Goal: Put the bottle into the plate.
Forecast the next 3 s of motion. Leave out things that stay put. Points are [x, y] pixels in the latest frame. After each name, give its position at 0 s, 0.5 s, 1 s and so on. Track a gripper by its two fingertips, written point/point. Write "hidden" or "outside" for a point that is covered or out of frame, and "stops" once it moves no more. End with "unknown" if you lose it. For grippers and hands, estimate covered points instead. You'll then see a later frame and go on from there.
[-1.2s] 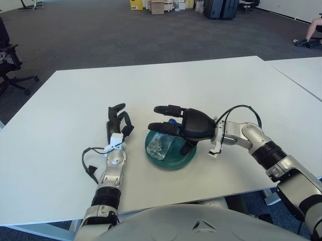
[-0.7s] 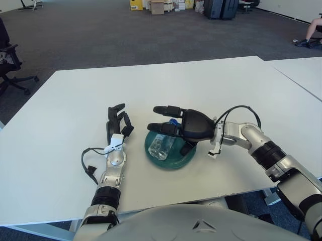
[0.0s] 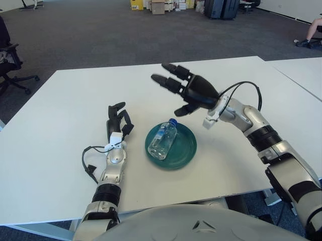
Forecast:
right gripper: [175, 113]/[151, 76] [187, 75]/[180, 40] [194, 84]/[187, 61] [201, 92]/[194, 83] [204, 100]/[196, 97] [199, 105]/[194, 101] [198, 109]/[195, 104]

